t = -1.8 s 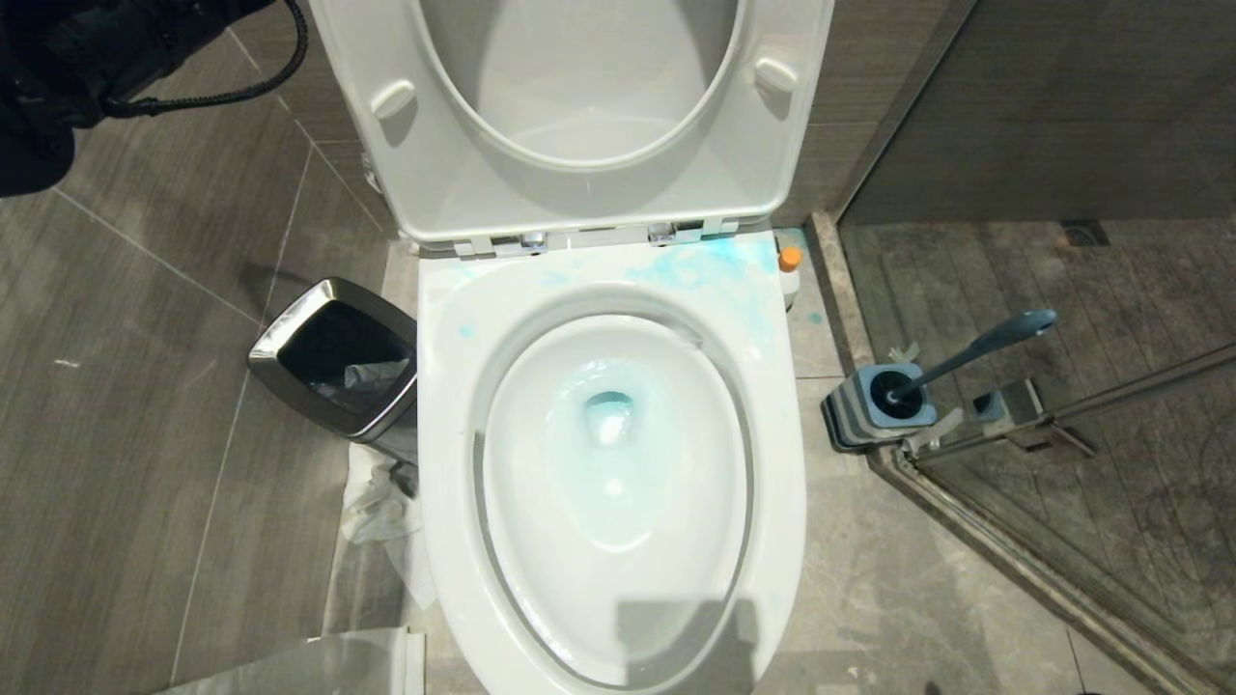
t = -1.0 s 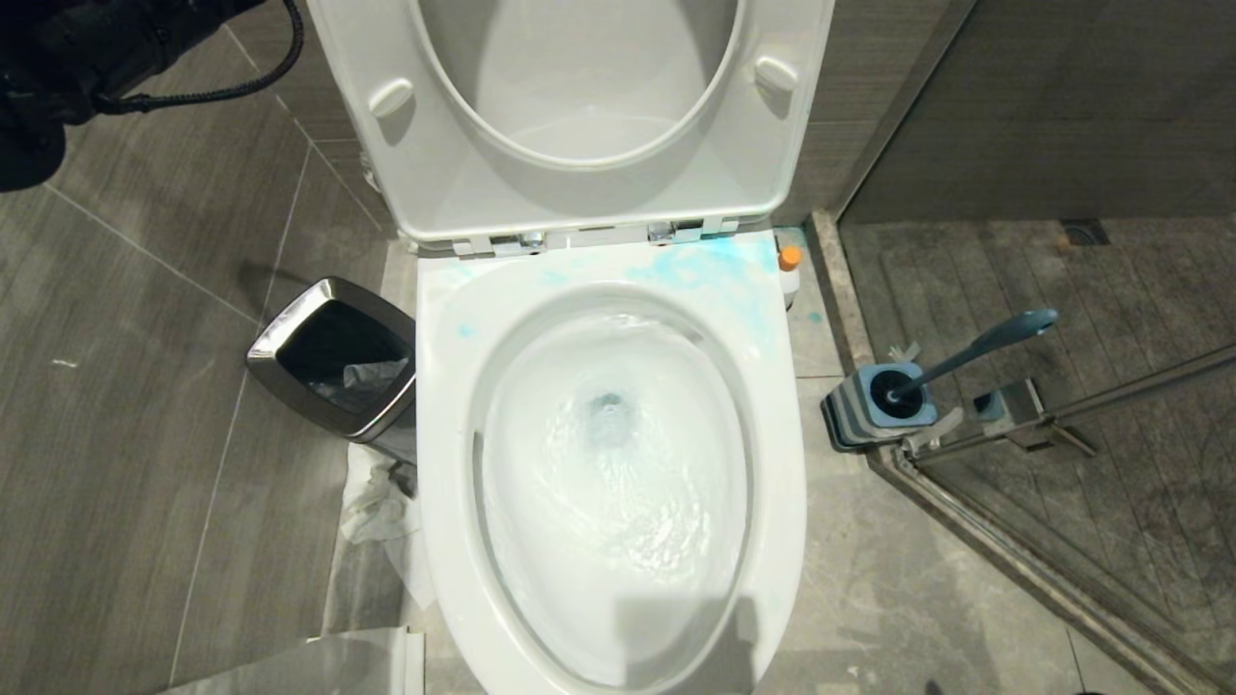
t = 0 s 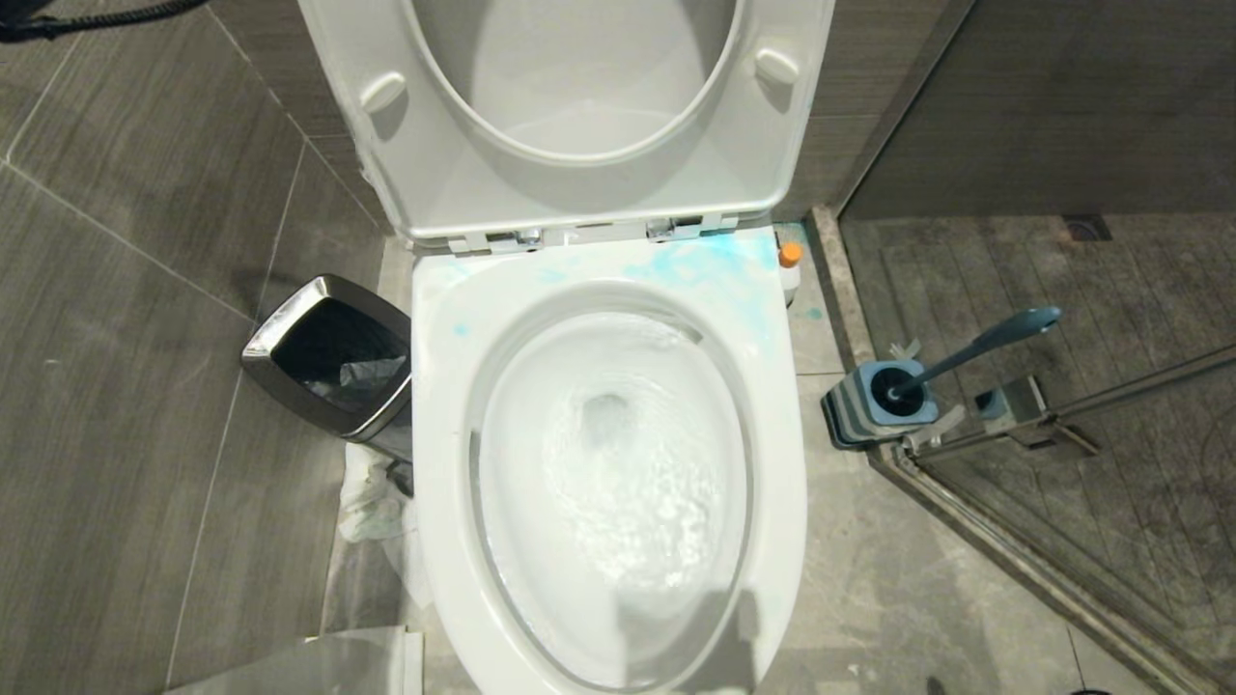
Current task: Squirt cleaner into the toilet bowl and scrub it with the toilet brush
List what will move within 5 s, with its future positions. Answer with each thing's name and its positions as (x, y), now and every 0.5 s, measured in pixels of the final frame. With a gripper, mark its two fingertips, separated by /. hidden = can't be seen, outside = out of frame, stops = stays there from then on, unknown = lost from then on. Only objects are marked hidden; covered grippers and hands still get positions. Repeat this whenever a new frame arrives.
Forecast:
white toilet lid: (575, 68) (575, 68) (575, 68) (575, 68) (575, 68) (575, 68) (579, 80) (584, 99) (588, 117) (598, 200) (605, 255)
white toilet seat ring: (574, 93) (574, 93) (574, 93) (574, 93) (574, 93) (574, 95) (581, 159) (593, 254) (605, 348) (610, 368) (610, 367)
robot's left gripper: outside outside outside outside outside outside outside (223, 224)/(222, 220) (127, 244)/(124, 241) (169, 218)/(167, 214) (223, 163)/(222, 159)

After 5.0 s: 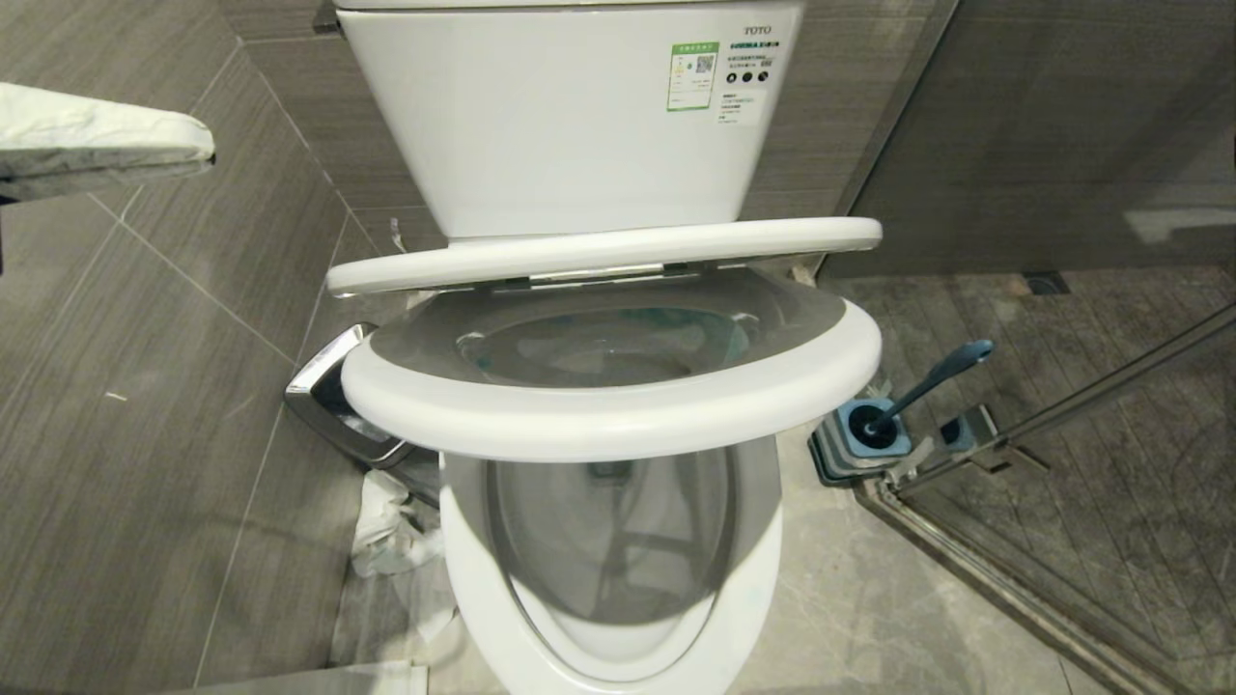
white toilet lid: (605, 255) (606, 282) (611, 346) (617, 412) (622, 479) stops
robot's left gripper: (223, 163)/(222, 159) (303, 114)/(302, 110) (449, 279)/(450, 279) (485, 484)/(487, 484) (550, 527)/(552, 527) (575, 557)/(576, 556) (552, 476)/(553, 475) (323, 318)/(326, 318) outside outside outside

